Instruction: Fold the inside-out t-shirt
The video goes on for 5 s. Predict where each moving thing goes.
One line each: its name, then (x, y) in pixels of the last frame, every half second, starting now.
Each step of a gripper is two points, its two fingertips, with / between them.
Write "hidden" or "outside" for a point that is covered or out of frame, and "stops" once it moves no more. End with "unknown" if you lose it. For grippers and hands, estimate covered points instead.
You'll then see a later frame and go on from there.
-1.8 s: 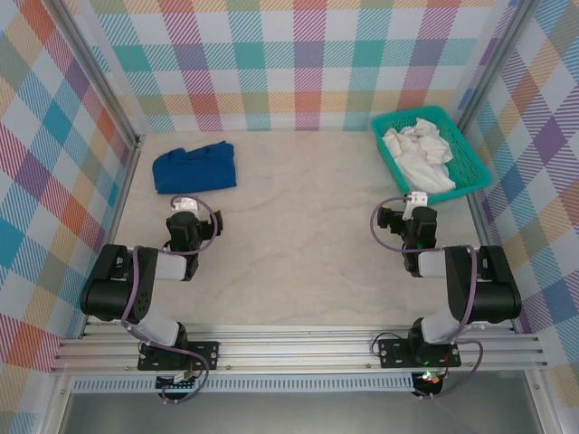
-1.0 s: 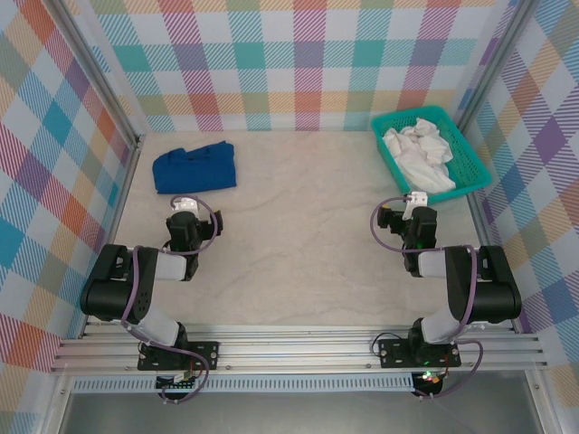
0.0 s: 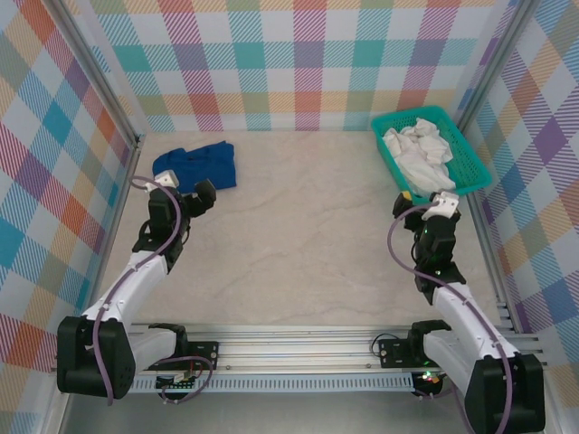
white t-shirt: (420, 156) (420, 156) (420, 156) (419, 157) (405, 101) (326, 169) (304, 203) (300, 216) (300, 214) (300, 211) (302, 206)
folded blue shirt: (195, 168) (195, 168) (195, 168) (195, 168) (195, 168) (195, 168) (195, 168) (192, 168) (180, 168) (169, 168) (159, 167)
robot's left gripper: (177, 198)/(205, 184) (212, 185)/(240, 177) (220, 190)/(249, 185) (223, 195)/(252, 190) (209, 192)/(240, 186) (185, 200)/(216, 188) (208, 169)/(238, 169) (195, 166)/(218, 172) (182, 170)/(208, 173) (237, 213)/(255, 211) (259, 220)/(259, 220)
robot's right gripper: (407, 193)/(441, 203) (390, 165)/(421, 169) (413, 153)/(441, 161) (417, 158)/(420, 159) (423, 87)/(424, 88) (323, 145)/(324, 145) (307, 210)/(333, 208) (308, 205)/(334, 202) (315, 205)/(342, 203) (331, 244)/(346, 244) (334, 216)/(335, 216)

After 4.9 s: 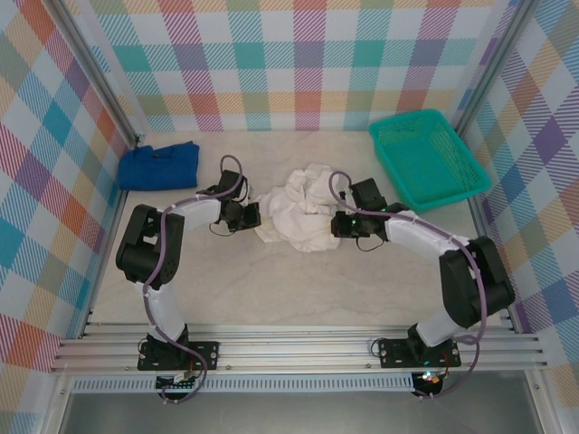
white t-shirt: (300, 209) (309, 193) (311, 199) (304, 221) (299, 219) (298, 219) (298, 220) (297, 219) (286, 208) (283, 197) (290, 189)
robot's left gripper: (258, 223)/(258, 223) (227, 143)/(227, 143) (210, 135)/(210, 134) (232, 185)/(232, 185) (230, 178)/(230, 178) (197, 183)/(214, 177) (217, 242)/(235, 236) (233, 250)/(239, 248) (237, 203)/(237, 203) (200, 130)/(200, 130) (157, 83)/(157, 83)
robot's right gripper: (334, 228)/(335, 228) (367, 134)/(368, 134) (380, 132)/(384, 131) (333, 228)/(355, 225) (302, 278)/(316, 267) (309, 235)/(309, 235) (302, 271)/(315, 260) (309, 263)/(313, 260) (320, 205)/(320, 205) (342, 155)/(342, 155) (376, 127)/(376, 127)

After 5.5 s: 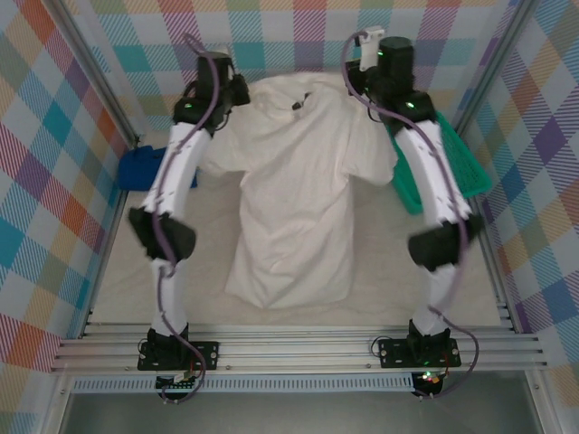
white t-shirt: (297, 181) (299, 188) (300, 196) (300, 196) (299, 194) (294, 192) stops
robot's left gripper: (231, 84)/(237, 83) (226, 167)/(244, 163) (306, 261)/(315, 276) (326, 271)/(327, 275) (326, 263)/(326, 263) (315, 232)/(315, 232) (304, 198)/(304, 198) (299, 184)/(299, 184) (295, 173)/(296, 173) (303, 163)/(303, 163) (308, 146)/(308, 146)
robot's right gripper: (351, 64)/(357, 63) (329, 164)/(346, 160) (353, 231)/(372, 234) (358, 224)/(377, 227) (363, 226)/(382, 229) (334, 270)/(342, 267) (300, 245)/(305, 241) (291, 217)/(294, 215) (302, 210)/(304, 208) (285, 203)/(289, 201) (288, 199)/(296, 197)

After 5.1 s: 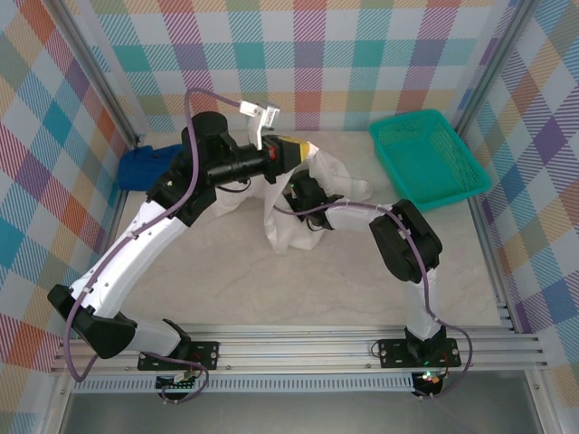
white t-shirt: (294, 191) (293, 191) (291, 191) (286, 189) (278, 186) (279, 192) (282, 208) (285, 212) (297, 199) (308, 198) (306, 203)
robot's left gripper: (308, 147)/(308, 147) (288, 167)/(288, 167) (293, 164)/(293, 164) (298, 137)/(298, 137) (270, 124)/(270, 124) (206, 119)/(206, 119) (232, 166)/(232, 166) (222, 183)/(222, 183) (210, 203)/(211, 203) (240, 189)/(260, 185) (273, 187)/(273, 187)
robot's right gripper: (289, 200)/(297, 197) (295, 202)/(304, 199) (290, 195)/(301, 190) (282, 194)/(297, 185) (286, 203)/(297, 195) (299, 212)/(299, 212) (283, 204)/(283, 204) (286, 181)/(286, 181) (303, 156)/(303, 156) stops

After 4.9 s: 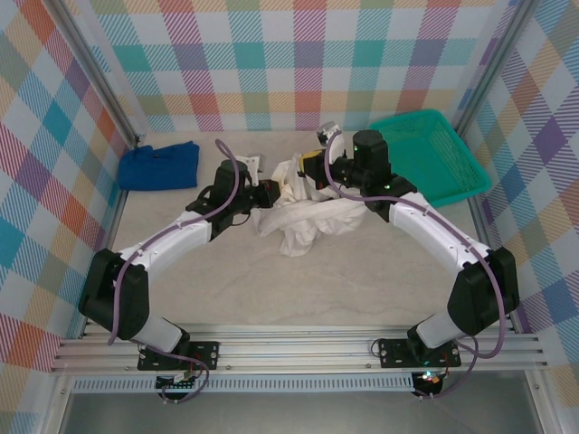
white t-shirt: (306, 204) (305, 205) (305, 208) (306, 202) (308, 196) (300, 241) (300, 253) (299, 253) (290, 229) (282, 243) (279, 253)
robot's left gripper: (277, 186)/(278, 186) (243, 208)/(244, 207) (252, 201)/(271, 202) (280, 199)/(282, 199) (246, 189)/(246, 189) (263, 250)/(263, 250) (252, 236)/(269, 239) (258, 249)/(265, 249) (230, 199)/(230, 199) (219, 254)/(232, 251) (277, 233)/(296, 237)
robot's right gripper: (301, 159)/(301, 159) (300, 141)/(300, 141) (298, 130)/(298, 130) (307, 126)/(307, 126) (334, 109)/(334, 109) (348, 233)/(350, 233) (329, 233)/(344, 230) (307, 228)/(310, 225) (338, 169)/(338, 169) (319, 273)/(320, 272) (327, 259)/(337, 256)

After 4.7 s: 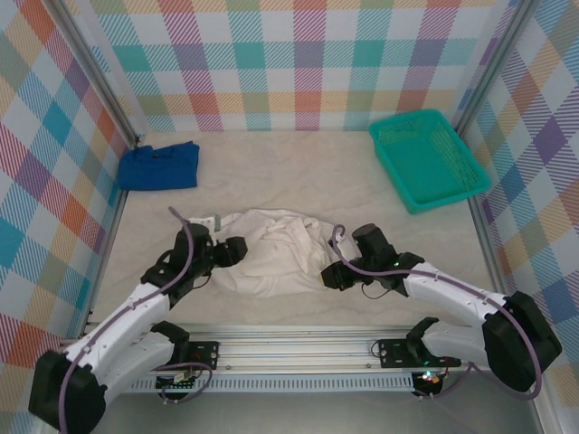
white t-shirt: (279, 253) (279, 253) (279, 253) (272, 246) (262, 231) (260, 227) (278, 202) (310, 165) (321, 206) (317, 220) (317, 220)
robot's left gripper: (225, 246)/(243, 243) (291, 235)/(308, 239) (296, 251)/(317, 258) (313, 252)/(313, 252) (278, 172)/(278, 172) (265, 165)/(265, 165) (246, 149)/(246, 149) (205, 120)/(205, 120) (237, 188)/(238, 188) (239, 217)/(239, 217) (239, 216)/(239, 216)
robot's right gripper: (320, 278)/(323, 277) (334, 243)/(345, 242) (335, 248)/(347, 248) (346, 243)/(358, 242) (300, 258)/(313, 251) (275, 261)/(290, 254) (306, 226)/(306, 226) (385, 129)/(385, 129) (365, 157)/(369, 156) (293, 234)/(305, 221) (285, 226)/(288, 223)

